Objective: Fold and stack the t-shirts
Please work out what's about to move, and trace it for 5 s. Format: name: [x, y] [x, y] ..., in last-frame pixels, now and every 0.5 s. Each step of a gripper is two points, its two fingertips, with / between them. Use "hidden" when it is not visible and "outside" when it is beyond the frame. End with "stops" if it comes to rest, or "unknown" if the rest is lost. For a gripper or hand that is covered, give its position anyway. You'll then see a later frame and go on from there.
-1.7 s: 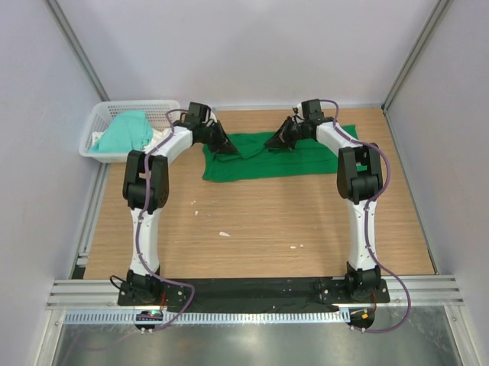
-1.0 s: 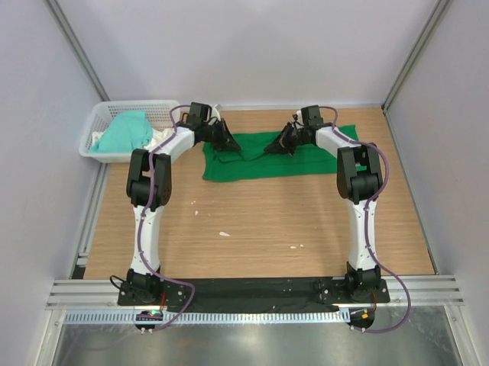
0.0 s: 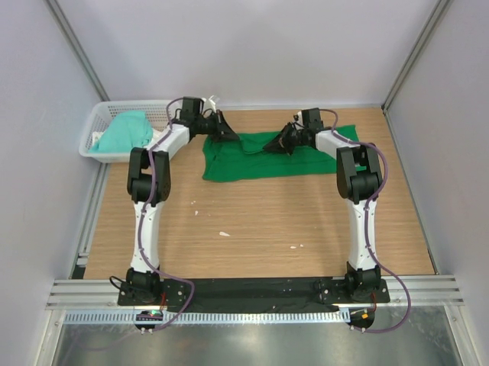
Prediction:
robot's left gripper: [239, 138]/[239, 138] [236, 132]/[236, 132] [234, 142]/[234, 142] [232, 149]/[232, 149] [229, 167]/[229, 167] [219, 175]/[226, 169] [234, 156]/[235, 155] [230, 161]/[233, 159] [226, 141]/[235, 138] [220, 183]/[229, 180] [218, 170]/[227, 167]
robot's right gripper: [264, 149]/[264, 150] [263, 151]/[264, 152] [263, 151]/[263, 152] [264, 157]/[265, 159] [267, 163]/[268, 164] [270, 157]/[277, 163] [253, 149]/[254, 150] [255, 157]/[256, 159] [280, 123]/[299, 131] [292, 148]/[310, 138] [296, 143]/[317, 138]

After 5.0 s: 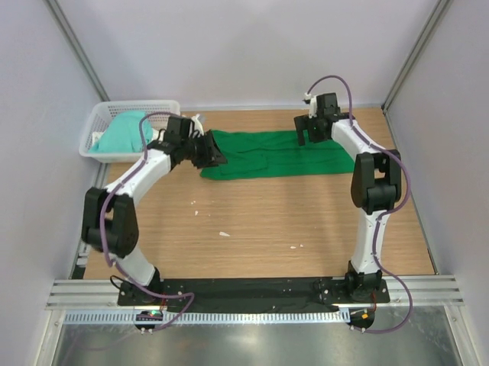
green t-shirt: [280, 154] [280, 154] [281, 152] [281, 170] [259, 199] [258, 200] [258, 199] [257, 189] stops
robot's left gripper: [219, 164]/[227, 161] [225, 169]/[233, 165] [223, 167]/[232, 163] [214, 159]/[224, 158] [215, 144]/[225, 145] [199, 122]/[212, 119] [186, 181]/[200, 176] [193, 181]/[206, 177] [216, 191]/[227, 187] [222, 226]/[230, 222] [223, 213]/[232, 208]
robot's right gripper: [300, 143]/[322, 138] [308, 133]/[330, 128] [304, 150]/[325, 146] [296, 181]/[320, 182] [255, 216]/[280, 219] [240, 170]/[265, 164] [234, 164]/[254, 156] [234, 144]/[255, 141] [260, 139]/[282, 136] [290, 217]/[300, 218] [291, 247]/[297, 248]

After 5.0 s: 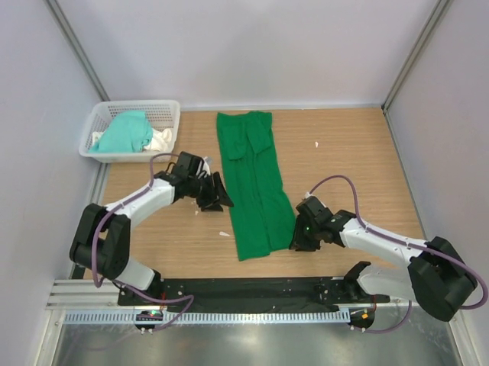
robot's left gripper: [223, 209]/[232, 204] [222, 167]/[230, 161] [225, 141]/[231, 136] [222, 117]/[228, 115] [220, 129]/[227, 126] [222, 129]/[226, 127] [224, 127]/[228, 125] [226, 128]/[227, 128] stops
robot's right gripper: [291, 247]/[296, 249] [275, 227]/[290, 233] [273, 187]/[283, 191] [250, 162]/[256, 168] [253, 162]/[259, 168] [254, 164]/[260, 170] [251, 166]/[256, 171] [244, 164]/[249, 169] [234, 161]/[241, 164] [224, 161]/[231, 157] [229, 166]/[235, 160]

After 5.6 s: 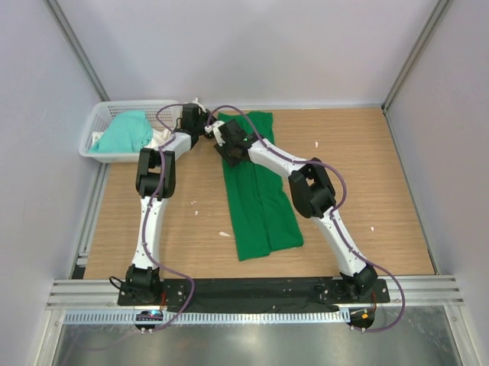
robot's left gripper: [227, 129]/[228, 129] [227, 129]/[227, 129] [228, 124]/[228, 124] [238, 113]/[238, 113] [252, 115]/[252, 115] [255, 117]/[255, 117] [267, 119]/[270, 115] [236, 127]/[239, 123] [234, 127]/[237, 124] [233, 125]/[235, 122] [230, 122]/[234, 116]
robot's right gripper: [229, 163]/[234, 159] [231, 159]/[231, 159] [239, 154]/[239, 154] [253, 146]/[253, 146] [263, 152]/[263, 152] [267, 154]/[268, 154] [291, 154]/[299, 156] [271, 134]/[278, 136] [258, 126]/[258, 126] [263, 121]/[264, 122] [268, 114]/[279, 120]

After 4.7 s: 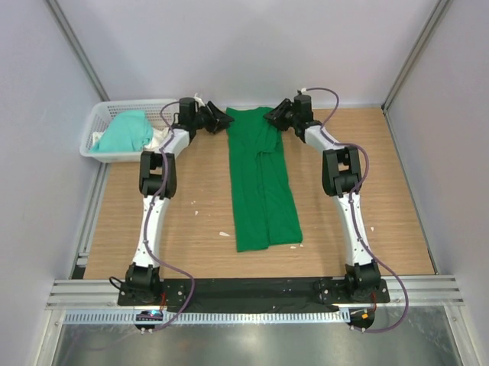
green t-shirt: [261, 179] [261, 179] [261, 179] [261, 179] [261, 179] [261, 174] [259, 160] [257, 153] [257, 152] stops
robot's left gripper: [230, 124]/[233, 119] [247, 143]/[253, 139] [228, 236]/[235, 231] [232, 248]/[238, 244] [238, 244]/[244, 240] [241, 244]/[241, 244] [240, 185]/[240, 185] [235, 162]/[235, 162] [232, 162]/[232, 162] [232, 160]/[232, 160] [232, 155]/[233, 155]
robot's right gripper: [263, 117]/[267, 121] [281, 137]/[294, 142] [298, 223]/[308, 228] [299, 234]/[308, 238] [296, 235]/[304, 239] [298, 238]/[298, 238] [283, 179]/[283, 179] [280, 158]/[280, 158] [279, 155]/[279, 155] [279, 152]/[279, 152] [280, 151]/[280, 151]

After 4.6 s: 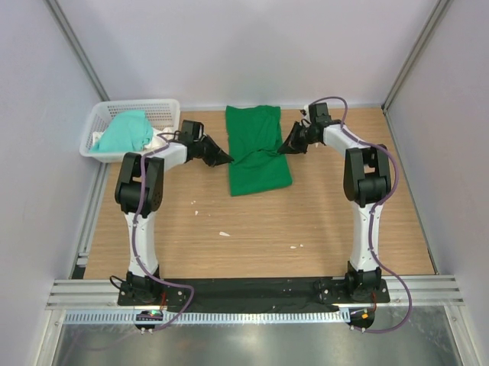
green t-shirt: [257, 150] [257, 149] [256, 146] [256, 146] [256, 146] [256, 146] [256, 147] [253, 158] [251, 171] stops
robot's left gripper: [232, 160]/[232, 159] [232, 155]/[232, 155] [232, 142]/[232, 142] [231, 146]/[232, 144] [224, 146]/[229, 141] [241, 177]/[245, 174] [237, 180]/[241, 178] [233, 196]/[236, 194] [230, 203]/[235, 199] [243, 181]/[244, 180] [236, 180]/[237, 178]
robot's right gripper: [279, 152]/[279, 152] [280, 150]/[280, 150] [280, 144]/[280, 144] [279, 142]/[280, 143] [293, 147]/[302, 153] [284, 178]/[291, 181] [281, 178]/[288, 180] [285, 192]/[285, 192] [287, 188]/[292, 190] [262, 174]/[263, 175] [275, 167]/[275, 167]

